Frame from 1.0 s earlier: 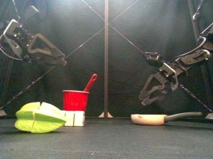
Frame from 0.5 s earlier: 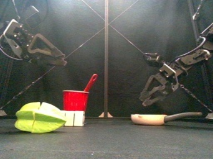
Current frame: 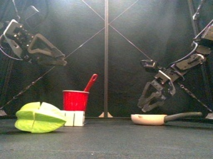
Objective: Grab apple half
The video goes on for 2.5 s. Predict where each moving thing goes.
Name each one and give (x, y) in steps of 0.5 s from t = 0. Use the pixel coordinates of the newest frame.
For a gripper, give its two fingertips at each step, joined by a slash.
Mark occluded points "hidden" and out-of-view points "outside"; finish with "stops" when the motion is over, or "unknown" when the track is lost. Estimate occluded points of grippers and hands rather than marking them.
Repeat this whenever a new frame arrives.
apple half: hidden hidden (144, 118) (144, 117) (142, 114) (143, 108)
robot's right gripper: (140, 101)/(143, 106) (139, 110)/(144, 114) (140, 113)/(145, 116) (140, 113)/(145, 116) (140, 112)/(144, 114) (144, 102)/(147, 105)

